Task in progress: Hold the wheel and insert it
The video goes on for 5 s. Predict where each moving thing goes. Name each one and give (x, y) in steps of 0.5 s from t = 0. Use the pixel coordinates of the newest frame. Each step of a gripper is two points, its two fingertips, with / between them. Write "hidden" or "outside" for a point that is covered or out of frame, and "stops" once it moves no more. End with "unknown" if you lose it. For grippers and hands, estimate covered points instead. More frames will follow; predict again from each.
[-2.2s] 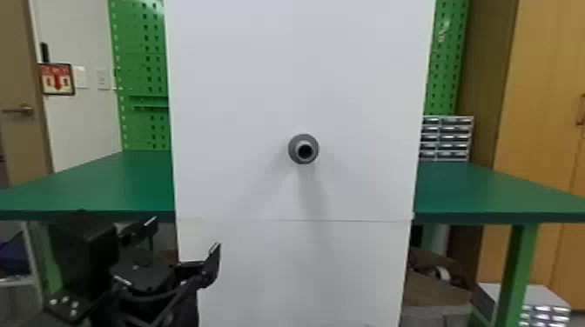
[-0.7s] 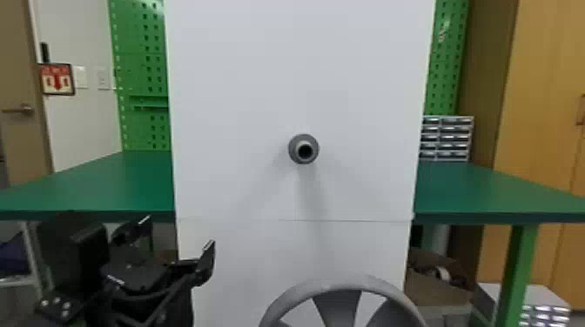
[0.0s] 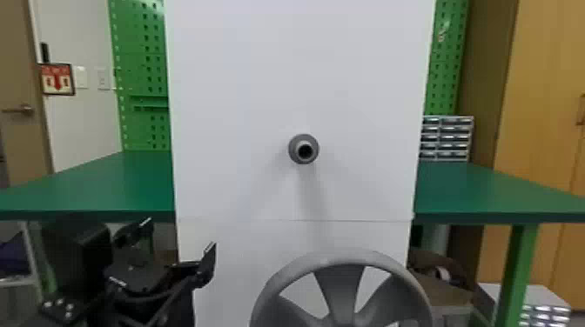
gray five-spoke wheel: (342, 325) (344, 310) (344, 293) (341, 277) (340, 259) (340, 241) (339, 229) (334, 208) (331, 193) (328, 181) (322, 171)
robot's left gripper: (164, 224)/(220, 247) (165, 224)/(222, 247) (166, 226)/(222, 249) (168, 224)/(224, 247) (170, 224)/(226, 248) (173, 225)/(228, 249) (174, 227)/(230, 250) (175, 228)/(230, 251) stops
robot's right gripper: (419, 325)/(424, 325) (424, 309)/(429, 309) (425, 293)/(431, 294) (418, 276)/(424, 276) (416, 260)/(421, 261) (416, 243)/(422, 244) (414, 232)/(419, 232) (409, 211)/(414, 211) (408, 196)/(413, 197) (404, 182)/(409, 182) (400, 172)/(406, 172)

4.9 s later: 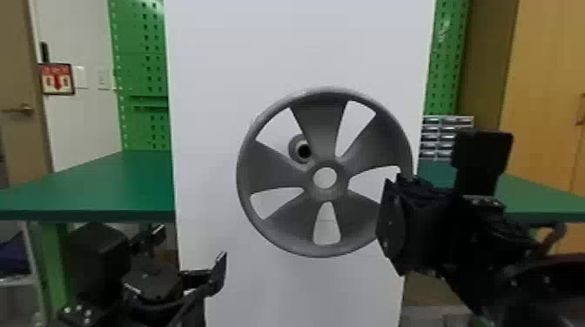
gray five-spoke wheel: (324, 173) (314, 163) (310, 148) (308, 147) (305, 146) (303, 145) (304, 147) (309, 147) stops
robot's right gripper: (402, 174)/(408, 174) (393, 164)/(399, 164) (390, 149)/(395, 149) (385, 143)/(391, 143) (383, 145)/(388, 145) (382, 144)/(388, 144) (381, 145)/(386, 145) (387, 145)/(392, 145) (387, 144)/(392, 145) (386, 144)/(391, 144) (380, 148)/(385, 148)

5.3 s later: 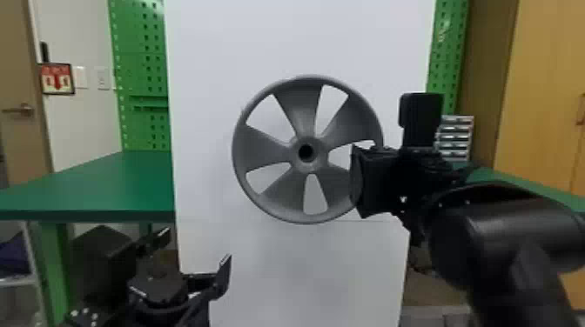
robot's right gripper: (377, 146)/(382, 146) (376, 147)/(381, 147) (374, 146)/(379, 146) (372, 148)/(376, 148) (371, 147)/(375, 147) (375, 145)/(379, 145) (374, 143)/(378, 143) (372, 144)/(377, 143) (379, 145)/(384, 144) (388, 149)/(393, 149) (389, 150)/(394, 150)

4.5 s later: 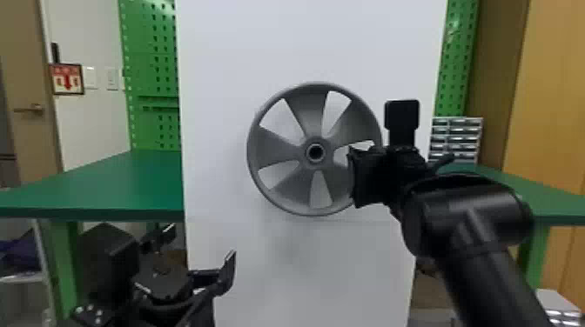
robot's left gripper: (187, 230)/(241, 254) (188, 230)/(242, 255) (187, 232)/(241, 257) (185, 234)/(239, 259) (185, 236)/(239, 260) (180, 238)/(234, 262) (172, 240)/(227, 263) (164, 239)/(220, 261) (160, 236)/(216, 258) stops
robot's right gripper: (388, 149)/(393, 149) (389, 150)/(394, 150) (375, 151)/(401, 151) (366, 153)/(408, 154) (356, 148)/(399, 148) (347, 149)/(394, 150) (342, 176)/(390, 179) (357, 212)/(406, 216) (379, 260)/(429, 264) (379, 315)/(430, 317) outside

